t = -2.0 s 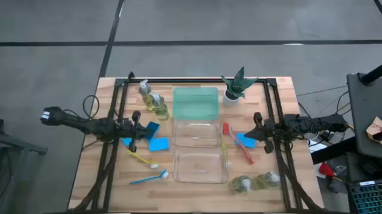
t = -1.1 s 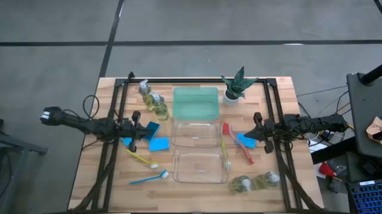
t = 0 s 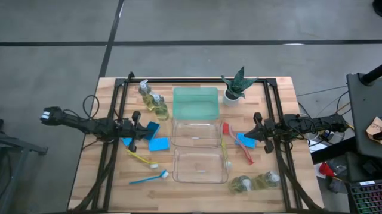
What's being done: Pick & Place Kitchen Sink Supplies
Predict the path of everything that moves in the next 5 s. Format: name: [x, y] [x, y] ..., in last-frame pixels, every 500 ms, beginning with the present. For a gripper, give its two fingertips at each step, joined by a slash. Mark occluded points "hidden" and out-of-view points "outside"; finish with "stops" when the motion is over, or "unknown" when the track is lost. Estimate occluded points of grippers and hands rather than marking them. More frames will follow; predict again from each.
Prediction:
robot's right gripper: [243, 136]/[243, 136] [245, 134]/[245, 134] [253, 123]/[253, 123] [258, 123]/[258, 123] [243, 130]/[241, 126] [250, 150]/[250, 143] [267, 168]/[271, 161] [269, 181]/[273, 174] [272, 182]/[276, 176] stops

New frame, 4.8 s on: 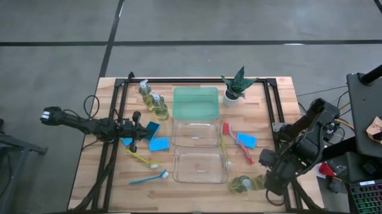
yellow soap pump bottle: [265, 181] [265, 181] [265, 182] [266, 182] [267, 179] [260, 168] [248, 156] [242, 147] [238, 129] [229, 115] [218, 101]
robot's right gripper: [273, 181]/[277, 174] [272, 183]/[275, 176] [271, 185]/[274, 178] [274, 184]/[276, 179] [277, 179]/[279, 174] [270, 165]/[271, 161] [261, 149]/[262, 146] [256, 139]/[257, 135] [251, 122]/[252, 118] [230, 114]/[231, 109] [214, 97]/[215, 93]

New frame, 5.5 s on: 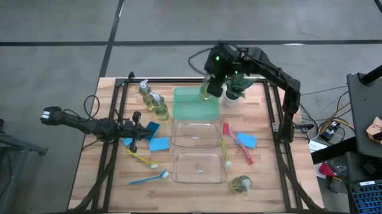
robot's right gripper: [207, 81]/[208, 77] [206, 78]/[208, 75] [206, 76]/[209, 73] [206, 77]/[208, 74] [207, 77]/[209, 75] [210, 81]/[214, 76] [215, 87]/[218, 82] [225, 114]/[226, 107] [230, 156]/[231, 146] [241, 174]/[245, 165] [244, 178]/[249, 170]

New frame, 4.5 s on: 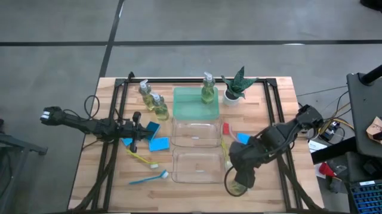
yellow soap pump bottle: [240, 184] [240, 184] [240, 184] [240, 184] [240, 184] [240, 185] [241, 185] [241, 185] [243, 182] [245, 174] [246, 166]
robot's right gripper: [241, 174]/[245, 165] [244, 178]/[249, 170] [242, 182]/[247, 174] [243, 186]/[247, 178] [246, 189]/[250, 181] [247, 188]/[251, 181] [248, 187]/[250, 182] [248, 186]/[250, 182] [249, 182]/[251, 178] [252, 175]/[253, 171] [254, 158]/[256, 154]

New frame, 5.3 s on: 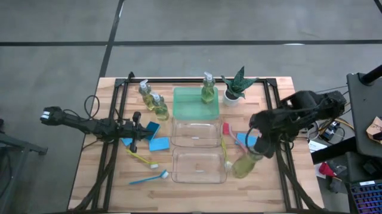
yellow soap pump bottle: [248, 162] [242, 170] [236, 178] [229, 187] [223, 195] [221, 197] [220, 198] [217, 198] [216, 195] [216, 192] [215, 190]
robot's right gripper: [256, 150]/[257, 147] [253, 144]/[254, 141] [245, 151]/[245, 151] [242, 154]/[242, 154] [237, 178]/[236, 171] [240, 182]/[236, 170] [237, 188]/[233, 177] [236, 193]/[232, 179] stops

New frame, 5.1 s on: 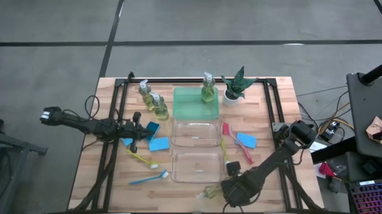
yellow soap pump bottle: [214, 190] [214, 194] [211, 196] [204, 194] [198, 192] [189, 180] [182, 160] [177, 139] [174, 126] stops
robot's left gripper: [155, 134]/[155, 134] [155, 134]/[155, 134] [155, 134]/[155, 134] [155, 134]/[155, 134] [155, 134]/[155, 134] [153, 129]/[153, 129] [151, 122]/[150, 127] [159, 117]/[157, 131] [157, 113]/[156, 127] [162, 112]/[162, 126] [164, 114]/[163, 123]
robot's right gripper: [235, 192]/[231, 178] [233, 193]/[231, 183] [231, 196]/[229, 185] [223, 194]/[221, 182] [215, 193]/[212, 181] [204, 179]/[203, 167] [193, 156]/[195, 144] [188, 135]/[192, 124] stops

